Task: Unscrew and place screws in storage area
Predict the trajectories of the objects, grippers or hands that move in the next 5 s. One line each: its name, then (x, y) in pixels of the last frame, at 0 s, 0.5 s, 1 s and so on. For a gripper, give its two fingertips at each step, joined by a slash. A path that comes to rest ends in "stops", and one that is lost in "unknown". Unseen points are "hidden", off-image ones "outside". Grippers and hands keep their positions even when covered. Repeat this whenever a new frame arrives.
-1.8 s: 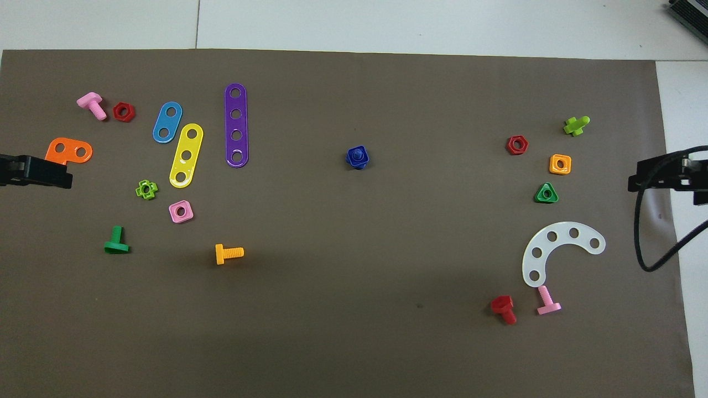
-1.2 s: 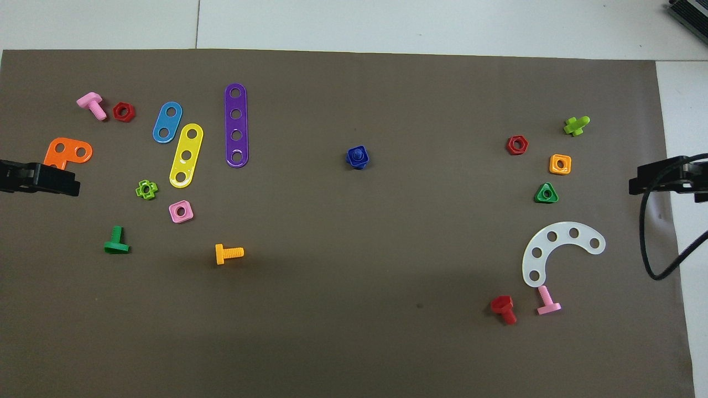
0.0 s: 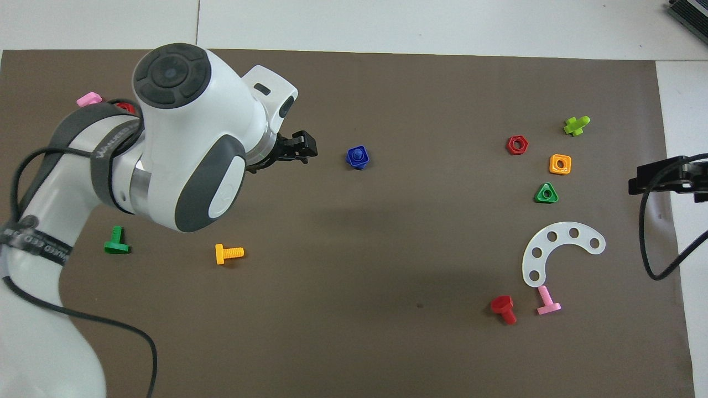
robot's left gripper: (303, 156)/(256, 166) (353, 130)/(313, 143) (364, 137)/(327, 147) (371, 141)/(337, 151) (374, 144)/(342, 152) (373, 150)/(345, 157) (369, 150)/(345, 155) stops

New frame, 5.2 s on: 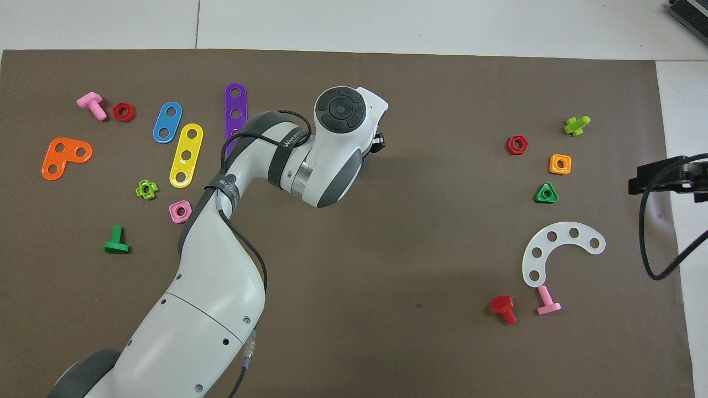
blue square nut: hidden hidden hidden (324, 140) (271, 138) (235, 165) (211, 189) (216, 196) stops
robot's left gripper: (362, 151)/(345, 156) (360, 152)/(343, 156) (360, 148)/(341, 152) (334, 131)/(315, 138) (255, 119)/(234, 124) (210, 156)/(190, 159) (218, 184)/(198, 186) (224, 176)/(184, 180) (156, 160)/(112, 168) (106, 166)/(57, 171) (82, 174)/(22, 175)
robot's right gripper: (696, 194)/(634, 187) (696, 194)/(634, 187) (696, 194)/(634, 187) (696, 194)/(634, 187) (696, 194)/(634, 187) (678, 181)/(617, 175) (484, 153)/(435, 144) (374, 150)/(334, 142) (359, 150)/(340, 149) (357, 156)/(341, 156) (355, 156)/(343, 157)

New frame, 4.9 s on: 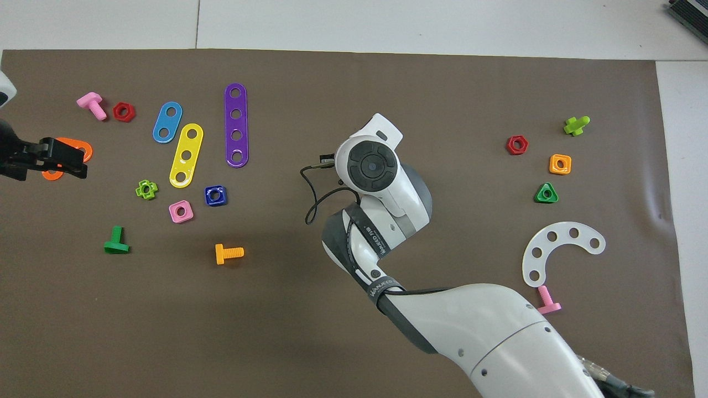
blue triangular-head screw: hidden hidden hidden (415, 134) (515, 180) (520, 195) stops
robot's left gripper: (80, 170)/(22, 173) (92, 175)/(29, 175) (95, 173)/(35, 174) (98, 172)/(39, 172) (98, 166)/(39, 167) (101, 165)/(43, 166) (100, 164)/(42, 165) (100, 164)/(41, 165) (100, 165)/(41, 166) (100, 165)/(42, 166) (94, 158)/(35, 160)
robot's right gripper: (356, 156)/(343, 157) (354, 153)/(343, 154) (354, 152)/(345, 153) (421, 123)/(411, 123) (530, 172)/(521, 171) (528, 191)/(519, 190) (524, 186)/(513, 185) (584, 164)/(537, 162) (683, 188)/(620, 181) (686, 194)/(625, 184) (691, 193)/(628, 186)

